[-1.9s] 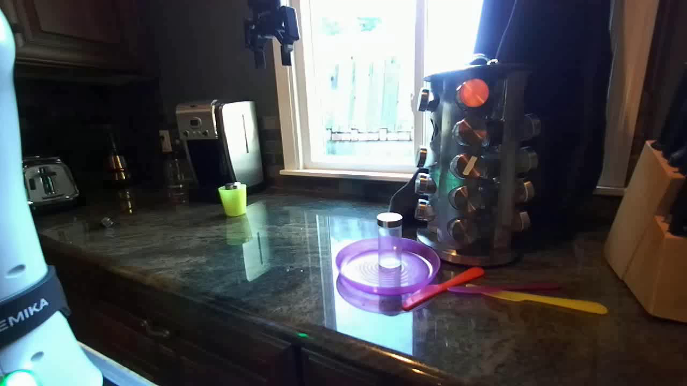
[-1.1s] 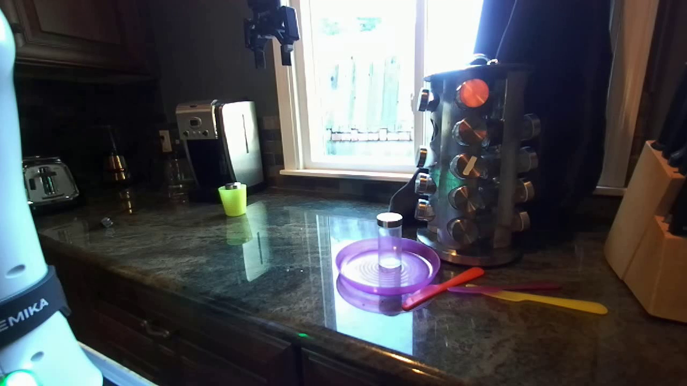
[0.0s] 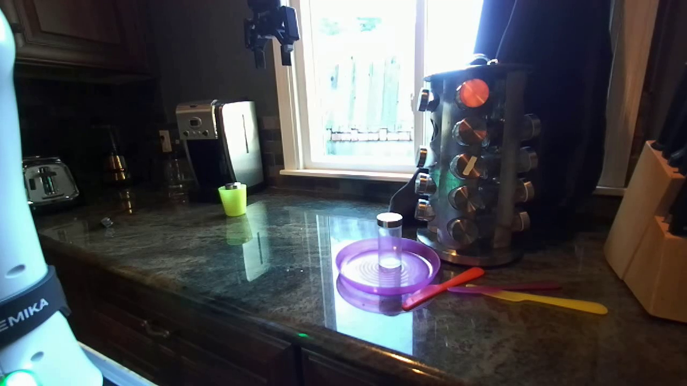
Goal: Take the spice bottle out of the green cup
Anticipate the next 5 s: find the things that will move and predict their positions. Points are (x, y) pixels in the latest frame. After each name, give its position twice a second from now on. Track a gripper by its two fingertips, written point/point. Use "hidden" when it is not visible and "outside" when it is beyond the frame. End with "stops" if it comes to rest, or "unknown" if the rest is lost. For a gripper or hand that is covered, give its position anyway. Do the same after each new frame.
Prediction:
gripper: (288, 65)/(264, 69) (276, 77)/(253, 80) (249, 120)/(229, 119) (238, 147)/(219, 146) (235, 152)/(216, 153) (238, 161)/(218, 160) (238, 177)/(222, 175) (236, 184)/(224, 183) (240, 183)/(224, 182) stops

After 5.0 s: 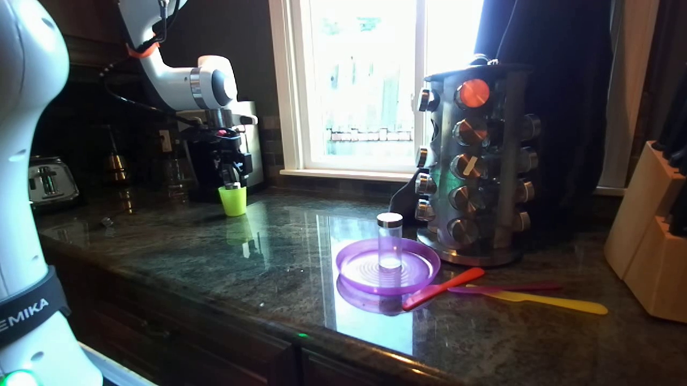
gripper: (245, 185)/(229, 183) (244, 184)/(229, 183) (241, 184)/(225, 183) (236, 184)/(219, 183) (235, 184)/(221, 183) (239, 185)/(224, 184) (240, 184)/(226, 184) (240, 184)/(226, 183) (239, 184)/(224, 183) (233, 185)/(218, 184) (230, 185)/(217, 184)

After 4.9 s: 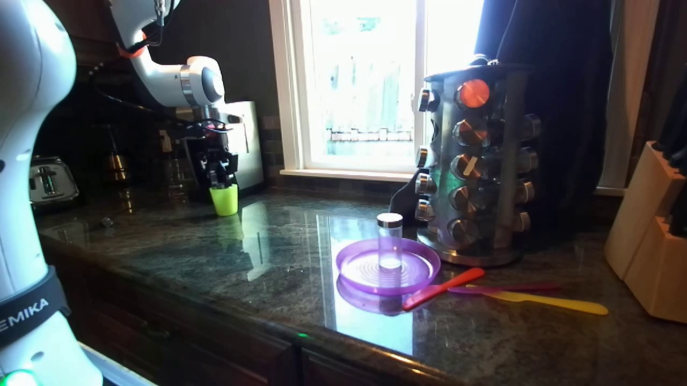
glass spice bottle with silver lid: (224, 198) (226, 198) (227, 197) (228, 195) (228, 177) (232, 154) (256, 152) (280, 162) (294, 175) (308, 187) (315, 207)
gripper: (230, 185)/(217, 184) (232, 185)/(219, 184) (234, 185)/(222, 184) (233, 184)/(222, 184) (231, 165)/(220, 166) (231, 140)/(222, 141) (254, 137)/(246, 137) (286, 150)/(277, 147) (292, 154)/(283, 151) (312, 172)/(301, 168) (319, 194)/(307, 189)

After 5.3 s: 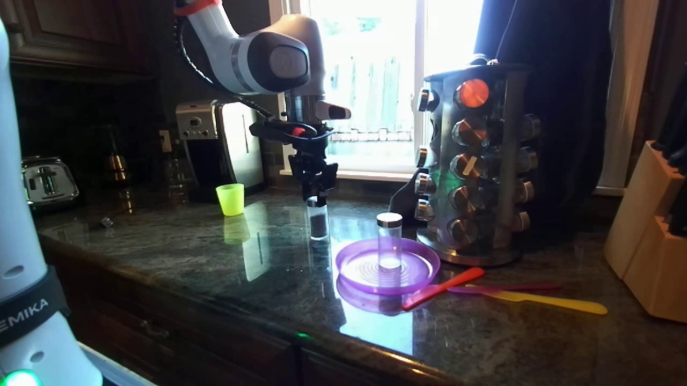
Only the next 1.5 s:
gripper: (321, 204)/(308, 199) (327, 205)/(308, 199) (329, 166)/(302, 161) (300, 123)/(272, 121)

